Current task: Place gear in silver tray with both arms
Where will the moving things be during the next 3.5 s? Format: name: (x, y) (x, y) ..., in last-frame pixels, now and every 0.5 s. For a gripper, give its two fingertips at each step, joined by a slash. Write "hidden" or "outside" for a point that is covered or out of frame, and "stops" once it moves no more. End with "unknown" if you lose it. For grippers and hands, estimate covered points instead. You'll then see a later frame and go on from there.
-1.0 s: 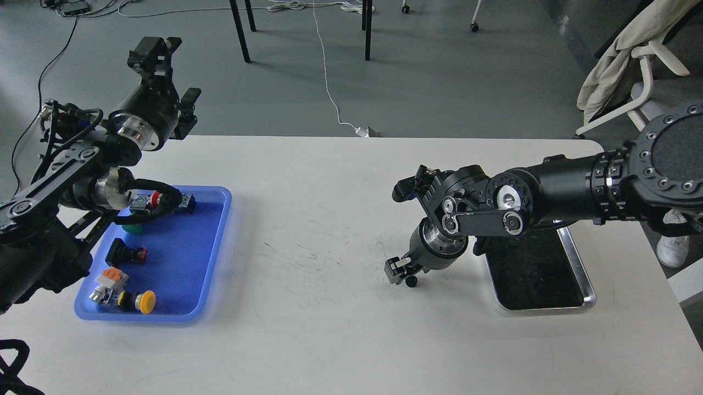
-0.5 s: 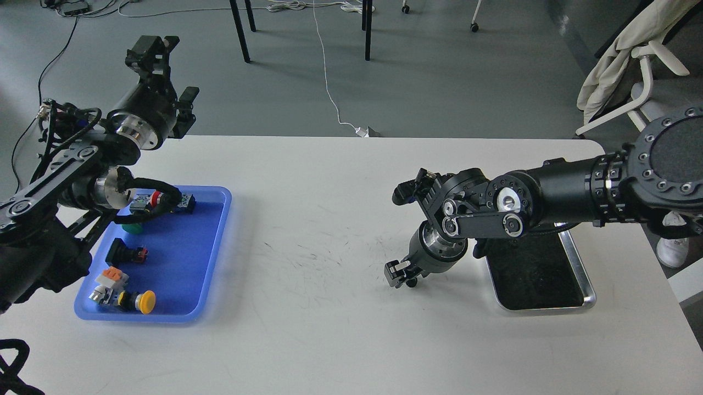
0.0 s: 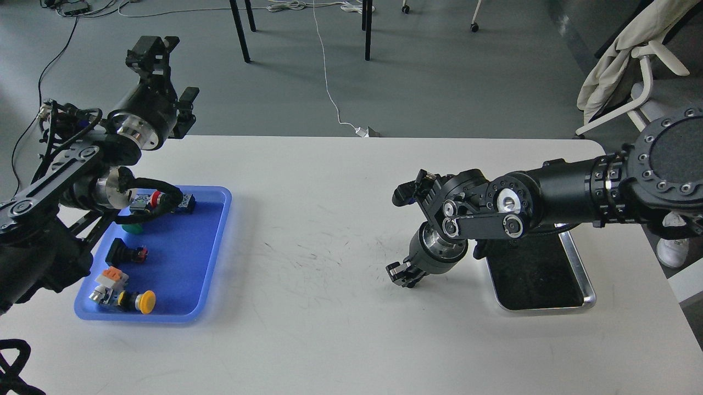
small black gear: (410, 282) (418, 254) (510, 248) (514, 260) (517, 272) stops
robot's left gripper: (171, 41)/(192, 87) (174, 43)/(195, 88) (174, 43)/(195, 89) (174, 43)/(195, 89) (177, 42)/(198, 87) (172, 40)/(193, 86) (152, 42)/(173, 87) (150, 56)/(182, 97)
robot's right gripper: (407, 279)/(410, 278) (412, 234)/(415, 234) (509, 267)/(514, 266) (523, 275)/(527, 275) (494, 262)/(536, 258) (486, 93)/(522, 115) outside/(530, 53) (558, 71)/(513, 108)

